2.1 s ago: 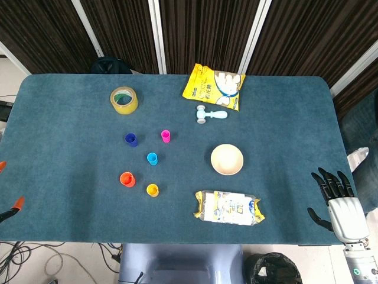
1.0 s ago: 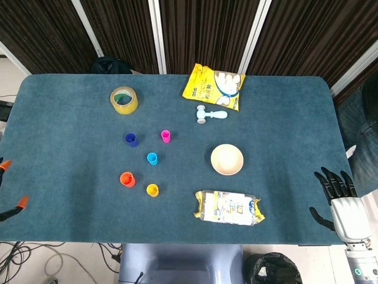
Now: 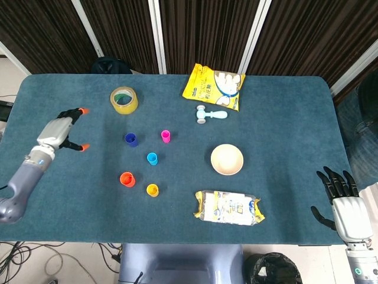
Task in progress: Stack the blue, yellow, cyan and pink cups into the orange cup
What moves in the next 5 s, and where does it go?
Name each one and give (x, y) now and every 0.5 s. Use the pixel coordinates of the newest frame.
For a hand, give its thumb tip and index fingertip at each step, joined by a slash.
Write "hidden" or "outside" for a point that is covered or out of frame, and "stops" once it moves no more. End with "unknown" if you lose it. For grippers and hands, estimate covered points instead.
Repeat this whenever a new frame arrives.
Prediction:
dark blue cup: (131, 140) (131, 140) (131, 140) (132, 139) (133, 139) (133, 137) (132, 138) (129, 151) (124, 166) (126, 173) (128, 176)
left robot hand: (89, 146)/(88, 111) (110, 150)/(111, 119) (123, 145)/(123, 121) (130, 144)/(131, 126) (134, 145)/(135, 131) (135, 143)/(136, 132) (134, 145)/(137, 133) (129, 159)/(135, 147) (121, 175)/(130, 162) (124, 181)/(132, 169) (126, 184)/(135, 172)
right robot hand: (312, 207)/(317, 172) (315, 206)/(321, 170) (317, 204)/(325, 169) (318, 204)/(326, 168) (319, 203)/(328, 168) (320, 203)/(329, 167) (320, 203)/(329, 168) (319, 203)/(328, 168) (320, 202)/(330, 168) (322, 202)/(333, 167) (323, 201)/(334, 166)

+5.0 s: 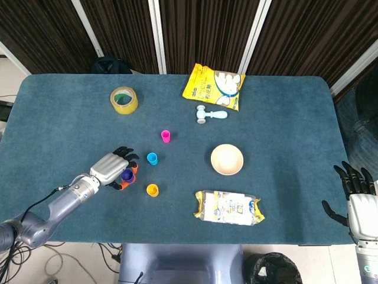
yellow cup: (152, 190) (152, 190) (152, 190) (152, 190) (152, 190) (153, 190) (153, 189) (142, 172) (130, 164) (123, 167) (125, 171)
left robot hand: (126, 184)/(135, 172) (127, 182)/(144, 155) (144, 190)/(161, 166) (146, 196)/(162, 177) (146, 195)/(155, 183) (148, 193)/(157, 183) (148, 193)/(156, 183) (137, 176)/(143, 165) (125, 169)/(131, 157) (118, 172)/(124, 159) (120, 175)/(126, 164)

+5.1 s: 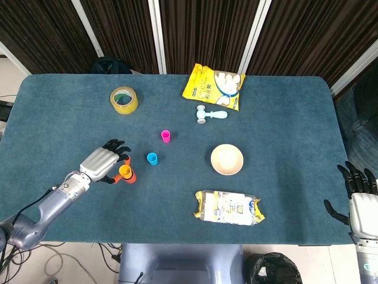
cyan cup: (152, 159) (152, 159) (152, 159) (152, 159) (152, 159) (152, 160) (152, 159) (147, 157) (131, 162) (124, 170) (127, 174)
left robot hand: (120, 176)/(127, 164) (124, 173)/(136, 153) (135, 166)/(146, 145) (145, 166)/(155, 148) (147, 166)/(155, 152) (147, 165)/(154, 153) (149, 165)/(154, 153) (144, 162)/(150, 151) (128, 168)/(133, 156) (120, 176)/(126, 164) (121, 179)/(130, 164)

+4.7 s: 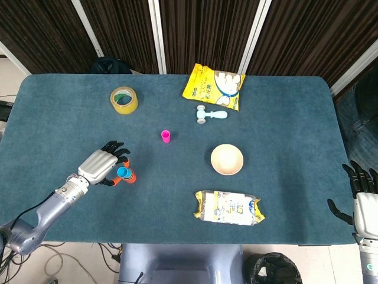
left robot hand: (120, 178)/(126, 166) (124, 175)/(134, 158) (135, 155)/(144, 132) (148, 144)/(155, 120) (157, 143)/(164, 123) (161, 144)/(167, 128) (165, 145)/(169, 132) (164, 145)/(169, 132) (163, 143)/(166, 133) (164, 141)/(168, 133) (161, 146)/(166, 137)

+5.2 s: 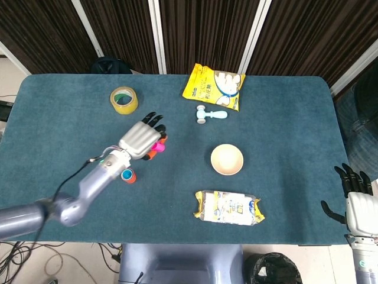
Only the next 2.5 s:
pink cup: (158, 147) (119, 165) (120, 169) (126, 172) stops
left robot hand: (155, 151)/(161, 143) (116, 170)/(122, 160) (118, 173)/(123, 164) (123, 177)/(129, 168) (124, 178)/(133, 167) (122, 179)/(136, 163)

